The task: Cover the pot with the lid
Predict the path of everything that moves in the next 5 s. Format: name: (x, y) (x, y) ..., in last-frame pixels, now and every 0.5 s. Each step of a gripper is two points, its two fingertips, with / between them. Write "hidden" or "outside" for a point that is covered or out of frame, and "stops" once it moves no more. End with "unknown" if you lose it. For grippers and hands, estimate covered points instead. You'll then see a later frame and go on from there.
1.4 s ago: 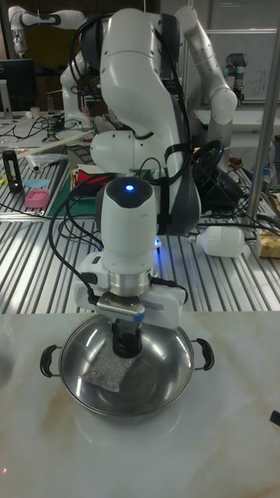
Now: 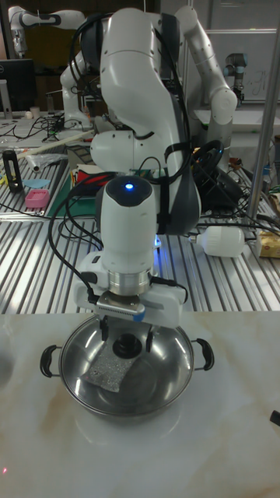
robot gripper: (105, 340)/(148, 351) (106, 330)/(151, 337) (107, 315)/(153, 321) (108, 299)/(155, 305) (109, 285)/(155, 289) (107, 275)/(154, 277) (108, 272)/(151, 274) (109, 271)/(149, 272) (118, 271)/(140, 272) (125, 271)/(132, 271) (125, 270)/(130, 270)

